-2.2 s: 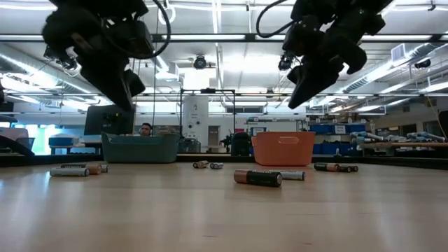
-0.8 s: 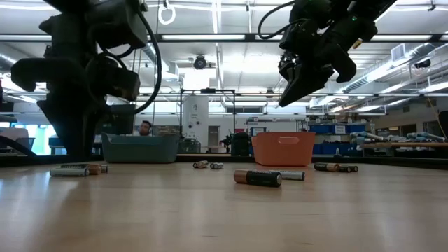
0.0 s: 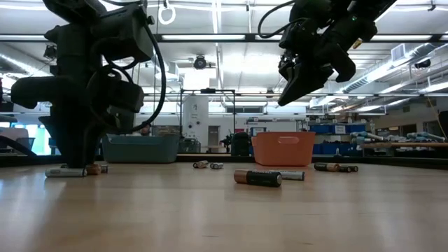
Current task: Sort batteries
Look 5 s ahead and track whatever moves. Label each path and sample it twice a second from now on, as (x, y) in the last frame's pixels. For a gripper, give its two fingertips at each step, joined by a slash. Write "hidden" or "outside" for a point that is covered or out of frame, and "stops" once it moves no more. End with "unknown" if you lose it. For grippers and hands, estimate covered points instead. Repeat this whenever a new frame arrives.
black and copper AA battery: (81, 169) (82, 169) (102, 151) (137, 127) (143, 131) hidden hidden hidden hidden hidden hidden
silver AA battery: (66, 173) (69, 172) (60, 173) (34, 175) (6, 177) (2, 178) (18, 177) (25, 176) (19, 176) (10, 177) (1, 178)
robot's left gripper: (84, 176)/(76, 176) (83, 176)/(80, 176) (104, 156)/(101, 156) (142, 125)/(142, 125) (141, 127)/(142, 127) (140, 145)/(143, 145) (143, 155)/(145, 155) (144, 159)/(147, 159) (144, 158)/(149, 159) (159, 139)/(164, 140) (176, 100)/(178, 100)

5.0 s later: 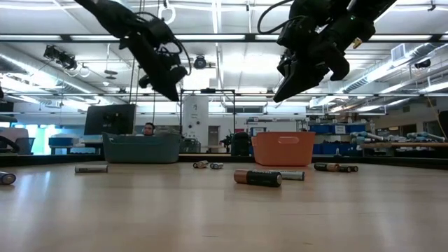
dark AAA battery: (348, 169) (348, 169) (348, 169) (348, 169) (348, 169) (349, 169) (350, 169) (350, 169) (347, 164) (335, 145) (290, 104)
robot's left gripper: (176, 100)/(178, 100) (185, 89)/(186, 89) (188, 86)/(189, 85) stops
robot's right gripper: (276, 101)/(275, 101) (274, 100)/(274, 100) (294, 118)/(294, 119) (343, 148)/(347, 148) (345, 160)/(351, 161) (350, 170)/(355, 171) (353, 173)/(356, 172) (355, 173)/(356, 173) (353, 167)/(354, 166) (341, 151)/(342, 151) (293, 105)/(294, 106)

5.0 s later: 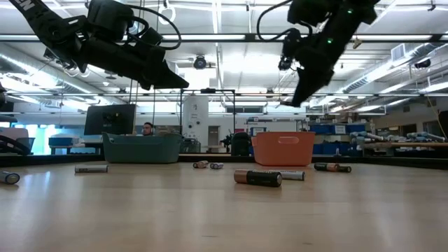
robot's left gripper: (188, 85)/(189, 85) (189, 85)/(189, 84) (189, 84)/(189, 84) (189, 85)/(189, 84) (189, 85)/(189, 84) (189, 85)/(189, 84) (189, 85)/(189, 84) (189, 84)/(189, 84) (193, 85)/(193, 85) (140, 98)/(140, 98) (96, 104)/(94, 98)
robot's right gripper: (293, 105)/(294, 106) (288, 110)/(288, 110) (277, 134)/(277, 134) (282, 159)/(281, 159) (281, 159)/(280, 159) (283, 160)/(282, 159) (283, 149)/(281, 147) (285, 106)/(285, 106) (286, 108)/(286, 108) stops

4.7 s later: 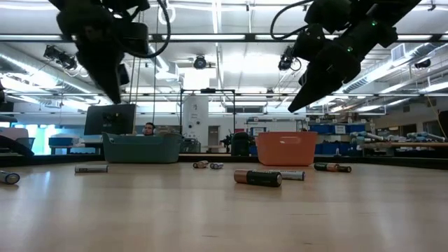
silver AAA battery: (91, 169) (91, 169) (91, 169) (91, 169) (91, 169) (92, 169) (96, 166) (120, 156) (163, 124) (204, 64) (229, 24)
robot's left gripper: (116, 103)/(116, 102) (85, 121)/(83, 114) (86, 149)/(84, 145) (82, 171)/(77, 170) (86, 173)/(81, 174) (83, 174)/(81, 174) (83, 172)/(81, 172) (101, 164)/(99, 164) (179, 132)/(179, 131) (228, 49)/(228, 46) (230, 30)/(230, 27)
robot's right gripper: (290, 111)/(290, 111) (288, 109)/(288, 109) (286, 107)/(286, 108) (286, 108)/(286, 108) (286, 108)/(286, 108) (286, 108)/(286, 108) (286, 108)/(286, 108) (285, 107)/(285, 107) (269, 89)/(269, 90) (255, 44)/(254, 48) (250, 9)/(250, 22)

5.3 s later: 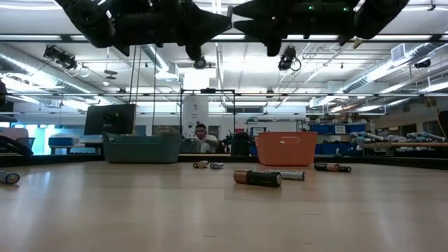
silver AAA battery: (230, 17) (230, 17) (229, 17) (229, 17) (229, 13) (254, 24) (320, 48) hidden hidden hidden hidden
robot's left gripper: (231, 23)/(231, 20) (231, 24)/(231, 21) (231, 23)/(231, 20) (231, 24)/(231, 20) (232, 25)/(230, 18) (229, 54)/(230, 49) (229, 57)/(229, 52) (225, 67)/(227, 63) (225, 69)/(226, 65) (224, 73)/(224, 70) (223, 75)/(224, 71)
robot's right gripper: (232, 11)/(232, 24) (224, 8)/(224, 20) (223, 12)/(223, 15) (223, 12)/(223, 15) (223, 8)/(223, 11) (249, 20)/(250, 23) (309, 51)/(308, 54) (436, 59)/(433, 63) outside outside outside

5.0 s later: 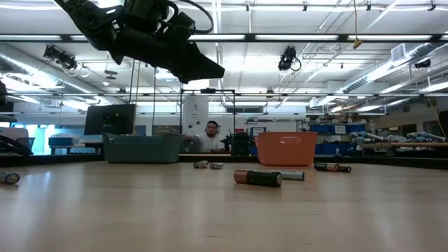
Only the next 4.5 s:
robot's left gripper: (223, 75)/(224, 71) (223, 74)/(224, 71) (223, 74)/(224, 71) (223, 75)/(224, 72) (217, 87)/(217, 85) (204, 93)/(205, 90) (203, 97)/(203, 95) stops
robot's right gripper: outside outside outside outside (422, 81)/(409, 87) (297, 125)/(291, 128) (258, 143)/(253, 147) (256, 143)/(255, 143) (255, 157)/(255, 157) (255, 162)/(254, 163)

